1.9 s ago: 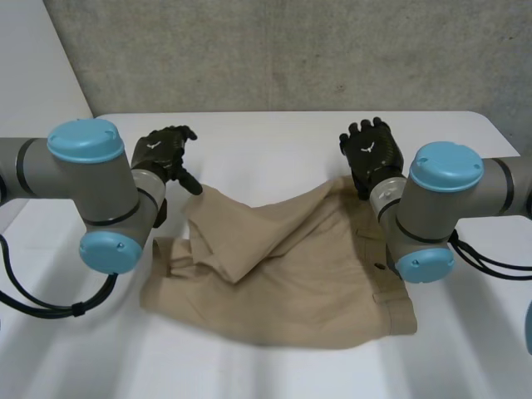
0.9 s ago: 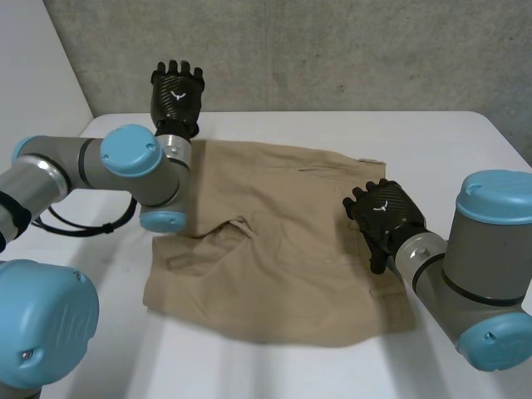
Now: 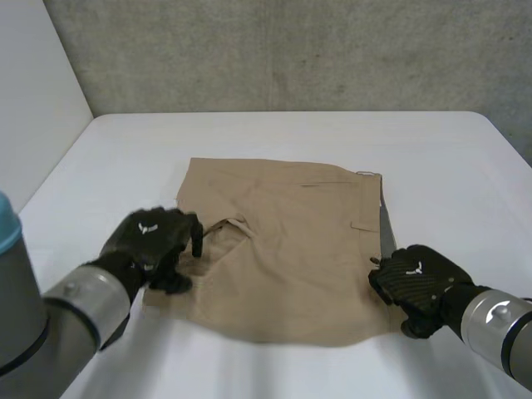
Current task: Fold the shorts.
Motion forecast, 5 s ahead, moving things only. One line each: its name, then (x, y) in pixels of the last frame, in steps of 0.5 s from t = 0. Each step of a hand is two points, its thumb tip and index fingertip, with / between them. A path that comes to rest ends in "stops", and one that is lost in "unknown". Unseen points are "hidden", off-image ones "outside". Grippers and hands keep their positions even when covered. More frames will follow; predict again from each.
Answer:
tan shorts: (281, 252) (279, 247) (281, 238) (281, 234) (283, 227) (285, 221) (287, 216) (286, 216) (285, 215) (281, 223) (277, 230)
left robot hand: (186, 285)/(197, 253) (177, 347)/(200, 298) (175, 308)/(190, 262) (169, 302)/(189, 257) (168, 255)/(183, 214) (168, 208)/(178, 171) (170, 179)/(176, 146) (182, 224)/(188, 195) (194, 269)/(200, 245) (194, 299)/(204, 270) (189, 321)/(202, 288)
right robot hand: (407, 330)/(375, 281) (398, 337)/(361, 288) (406, 304)/(372, 268) (407, 293)/(380, 259) (418, 251)/(391, 217) (428, 209)/(402, 174) (432, 181)/(407, 147) (410, 216)/(387, 182) (388, 251)/(366, 217) (388, 278)/(364, 242) (393, 294)/(368, 256)

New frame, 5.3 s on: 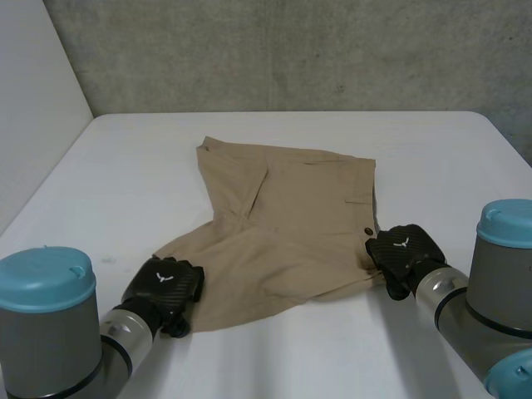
tan shorts: (276, 231) (276, 231) (276, 229) (283, 259) (287, 275) (287, 274) (286, 272) (286, 272) (285, 271) (282, 272) (280, 272)
left robot hand: (184, 330)/(197, 298) (180, 327)/(193, 296) (175, 328)/(196, 279) (216, 274)/(240, 224) (249, 239)/(276, 195) (243, 226)/(265, 201) (225, 214)/(237, 200) (247, 216)/(262, 200) (246, 217)/(263, 199) (197, 217)/(210, 192) (176, 222)/(189, 189)
right robot hand: (397, 295)/(372, 257) (396, 296)/(371, 257) (398, 295)/(372, 256) (420, 318)/(385, 277) (433, 328)/(392, 286) (430, 319)/(391, 278) (428, 314)/(391, 273) (428, 313)/(391, 271) (427, 312)/(390, 269) (425, 313)/(388, 270) (423, 314)/(387, 271)

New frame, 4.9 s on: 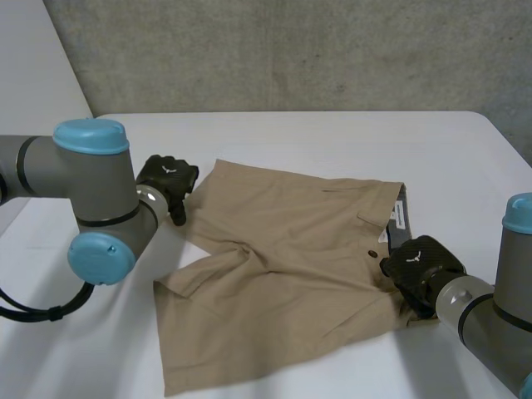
tan shorts: (280, 273) (278, 272) (278, 267) (278, 259) (287, 267) (308, 287) (308, 254) (316, 222) (313, 226) (355, 233) (356, 240)
left robot hand: (180, 221)/(192, 187) (163, 224)/(177, 195) (178, 288)/(202, 222) (194, 382)/(217, 312) (180, 388)/(199, 341) (162, 385)/(183, 351) (206, 226)/(219, 198) (226, 183)/(236, 151) (212, 200)/(229, 132) (207, 226)/(222, 152) (204, 234)/(217, 156)
right robot hand: (423, 314)/(387, 271) (423, 314)/(387, 271) (411, 294)/(382, 255) (401, 266)/(385, 237) (425, 289)/(400, 258) (486, 347)/(442, 308) (449, 263)/(421, 228) (411, 199)/(399, 166) (432, 240)/(417, 175) (483, 231)/(463, 183) (426, 253)/(393, 215)

